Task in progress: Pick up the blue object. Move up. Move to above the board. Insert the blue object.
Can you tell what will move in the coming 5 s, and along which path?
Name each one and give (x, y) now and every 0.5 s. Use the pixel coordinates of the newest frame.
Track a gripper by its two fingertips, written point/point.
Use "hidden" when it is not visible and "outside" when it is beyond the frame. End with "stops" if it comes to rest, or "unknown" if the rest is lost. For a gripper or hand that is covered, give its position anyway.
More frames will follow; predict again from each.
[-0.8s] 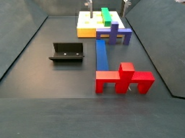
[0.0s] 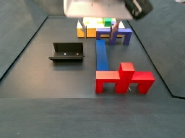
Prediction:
long blue block: (102, 60) (103, 60) (104, 60) (104, 59) (103, 60) (104, 60) (105, 52) (111, 19) hidden hidden hidden
gripper: (86, 36)/(109, 37) (87, 50)/(108, 50) (91, 56)/(112, 57) (98, 57)/(107, 57) (97, 56)/(106, 56) (97, 58)/(107, 58) (98, 49)/(109, 50) (100, 17)/(113, 17) outside outside outside

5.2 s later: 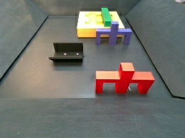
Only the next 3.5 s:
long blue block: hidden hidden hidden (93, 1) (90, 8) (91, 14) (92, 16) (93, 18)
gripper: outside outside outside outside (87, 4)/(94, 5) (87, 11)/(94, 12) (89, 14)/(95, 14) (89, 15)/(96, 15)

